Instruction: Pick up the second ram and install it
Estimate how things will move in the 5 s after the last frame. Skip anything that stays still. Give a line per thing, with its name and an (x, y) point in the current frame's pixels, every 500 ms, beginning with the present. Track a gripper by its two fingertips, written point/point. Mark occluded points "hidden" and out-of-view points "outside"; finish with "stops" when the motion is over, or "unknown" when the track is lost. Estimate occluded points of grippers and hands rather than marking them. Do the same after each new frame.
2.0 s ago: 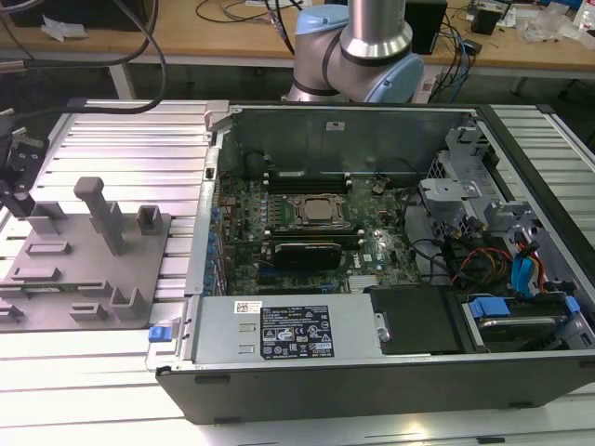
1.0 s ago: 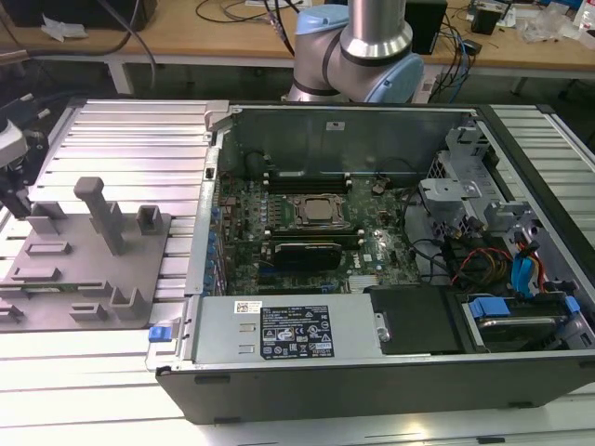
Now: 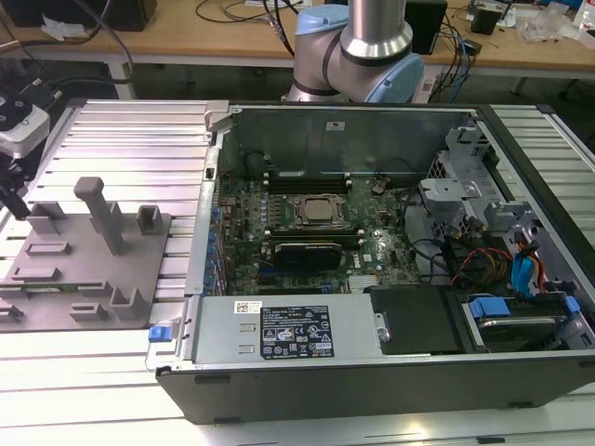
gripper: (14, 227)/(14, 227) (13, 228)/(13, 228) (11, 229)/(11, 229) (10, 230)/(10, 230) (11, 232)/(11, 232) (16, 241)/(16, 241) (19, 249)/(19, 249) (21, 260)/(21, 260) (24, 270)/(24, 270) (25, 276)/(25, 276) (23, 279)/(23, 279)

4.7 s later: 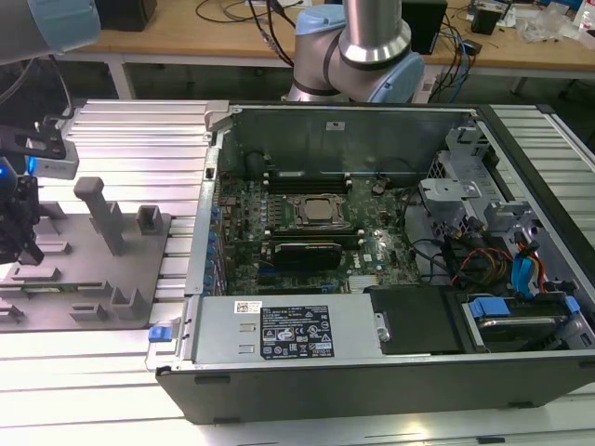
gripper: (25, 276)/(25, 276) (24, 281)/(24, 281) (25, 282)/(25, 282) (28, 290)/(28, 290) (28, 292)/(28, 292) (28, 294)/(28, 294) (30, 288)/(26, 300) (31, 290)/(27, 302) (34, 294)/(30, 307) stops

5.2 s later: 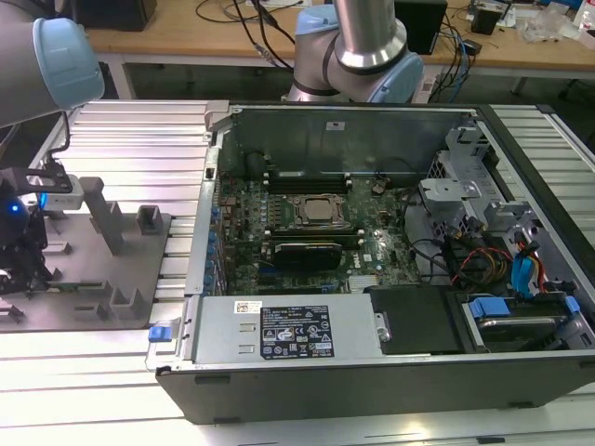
green RAM stick: (50, 288) (48, 284) (45, 280) (42, 276) (40, 272) (28, 259) (18, 247) (7, 227) (3, 195) (2, 179) (2, 174)
gripper: (34, 295)/(30, 307) (33, 298)/(31, 303) (32, 300)/(32, 300) (32, 300)/(32, 300) (20, 287)/(20, 287) (7, 271)/(7, 271) outside outside outside outside outside

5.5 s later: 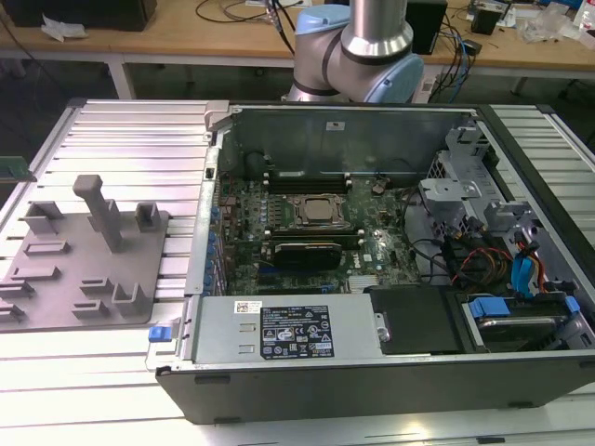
green RAM stick: (2, 169) (3, 169) (8, 169) (14, 169) (31, 169) (52, 169) (77, 169) (104, 169) (135, 169) (171, 169) (208, 169)
gripper: outside outside outside outside (16, 175)/(16, 175) (33, 174)/(33, 174) (58, 174)/(58, 174) (84, 174)/(84, 174) (116, 173)/(116, 173) (162, 173)/(162, 173) (202, 173)/(202, 173)

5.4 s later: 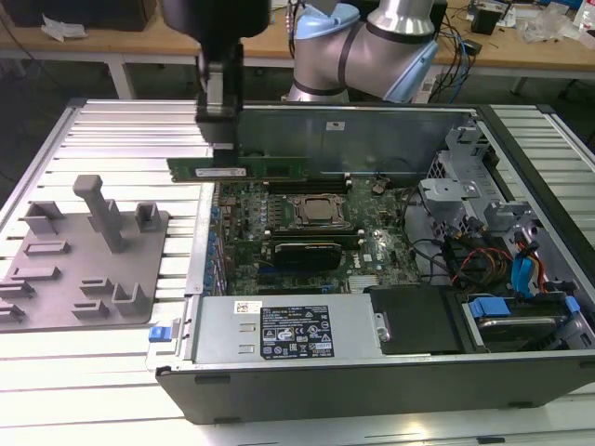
green RAM stick: (237, 169) (271, 169) (300, 169) (322, 168) (324, 165) (325, 161) (324, 157) (323, 155) (321, 161) (319, 164) (318, 165)
gripper: (227, 172)/(227, 172) (268, 172)/(268, 172) (288, 172)/(288, 172) (312, 172)/(312, 172) (315, 169)/(315, 169) (314, 163)/(314, 163) (313, 158)/(313, 158) (312, 157)/(312, 157) (309, 164)/(309, 164) (308, 168)/(308, 168) (307, 169)/(307, 169)

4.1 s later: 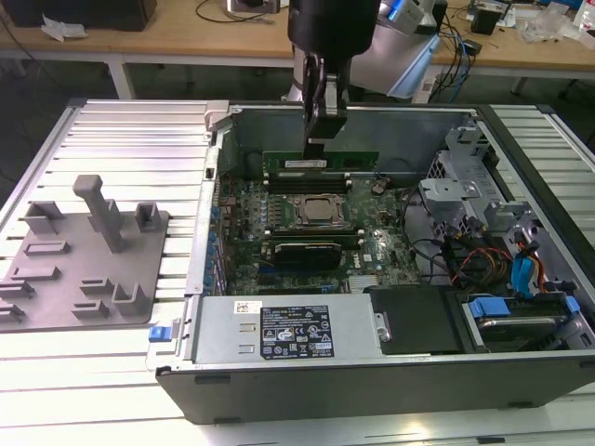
green RAM stick: (321, 162) (319, 164) (318, 165) (318, 170) (316, 169) (314, 174) (317, 178) (318, 180) stops
gripper: (309, 165)/(309, 165) (307, 169)/(307, 169) (307, 169)/(307, 169) (306, 174)/(306, 174) (305, 173)/(305, 173) (304, 179)/(304, 179) (306, 184)/(306, 184) stops

